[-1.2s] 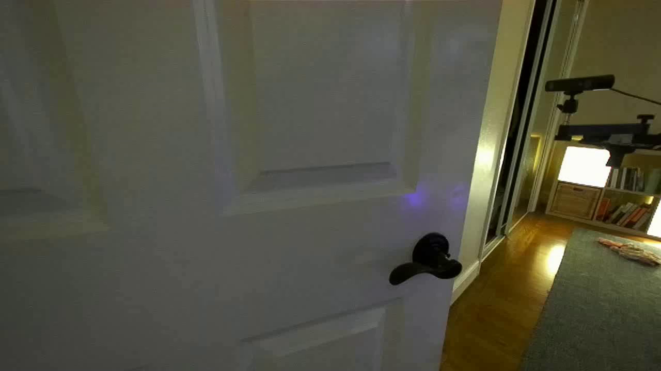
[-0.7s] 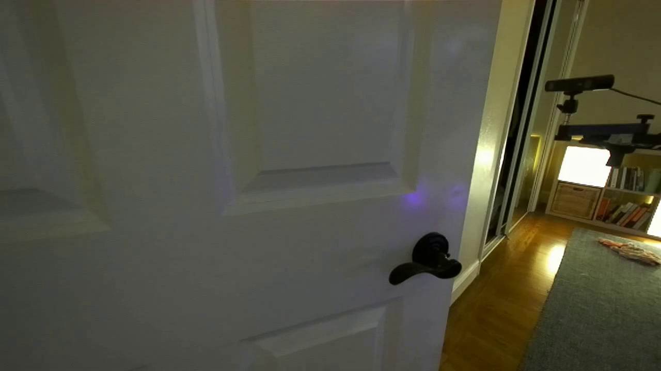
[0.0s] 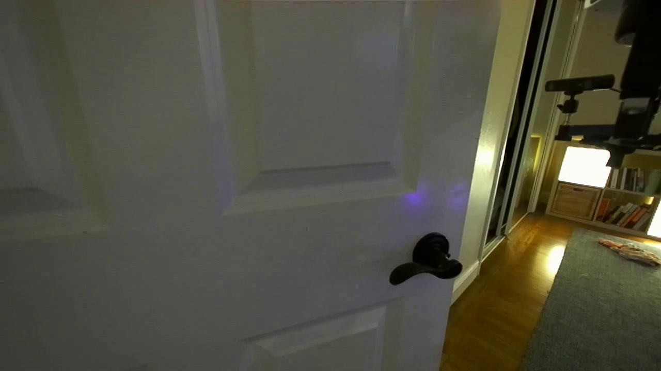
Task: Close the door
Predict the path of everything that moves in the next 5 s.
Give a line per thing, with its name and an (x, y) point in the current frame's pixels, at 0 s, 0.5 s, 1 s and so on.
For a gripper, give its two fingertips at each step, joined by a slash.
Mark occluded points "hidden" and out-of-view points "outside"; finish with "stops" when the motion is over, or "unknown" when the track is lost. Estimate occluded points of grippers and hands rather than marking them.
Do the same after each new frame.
white panel door with black handle: (236, 182) (236, 182) (231, 182) (222, 183) (212, 183) (201, 184) (188, 184) (176, 184) stops
gripper: (629, 145)/(624, 140) (547, 164)/(522, 160) (464, 157)/(443, 153) (435, 143)/(434, 143) (412, 137)/(409, 137) (381, 134)/(379, 134) (351, 142)/(349, 141) (329, 141)/(326, 140) (320, 139)/(318, 139) (332, 155)/(328, 155) (399, 152)/(377, 154)

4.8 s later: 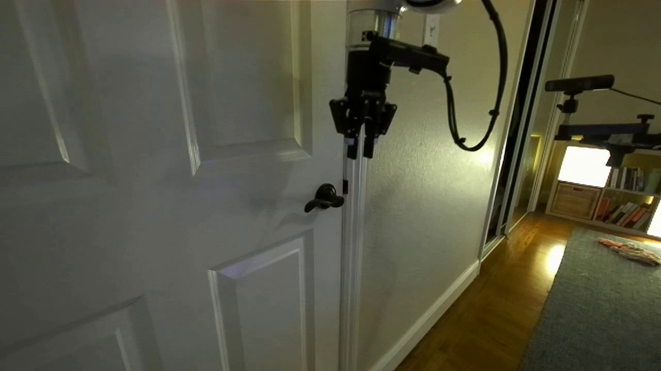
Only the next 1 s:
gripper: (367, 157)/(353, 158) (445, 140)/(416, 141) (453, 139)/(421, 140)

